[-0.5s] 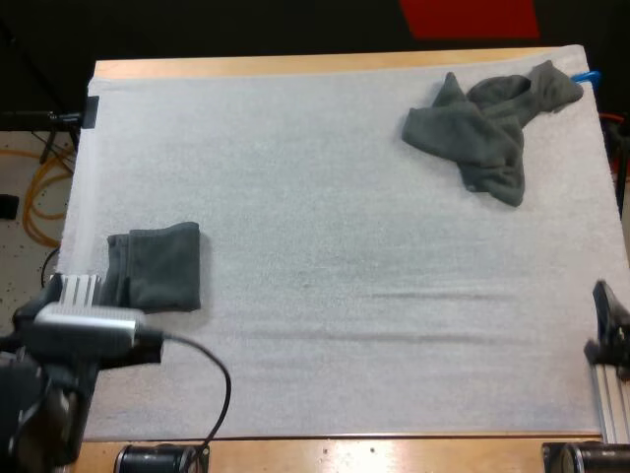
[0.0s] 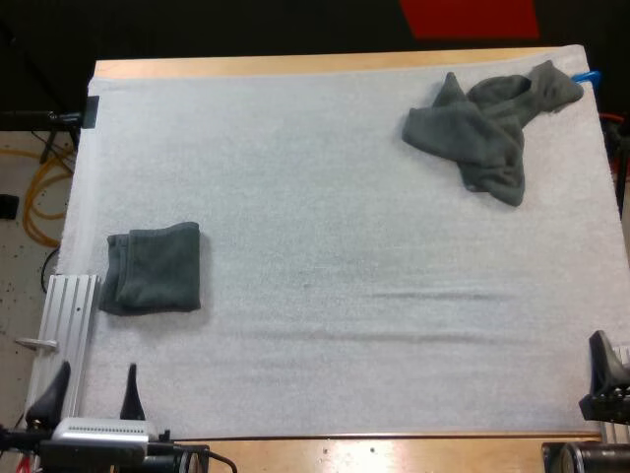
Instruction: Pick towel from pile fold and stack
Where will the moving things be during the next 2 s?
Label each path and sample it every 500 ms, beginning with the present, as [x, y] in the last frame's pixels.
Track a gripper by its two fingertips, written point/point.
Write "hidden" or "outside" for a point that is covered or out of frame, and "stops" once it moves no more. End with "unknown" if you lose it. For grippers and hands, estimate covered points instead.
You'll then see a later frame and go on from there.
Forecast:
robot's left gripper: [67, 376]/[128, 375] [88, 391]/[144, 390] [115, 334]/[165, 333] stops
robot's right gripper: [593, 342]/outside [581, 340]/outside [576, 342]/outside stops

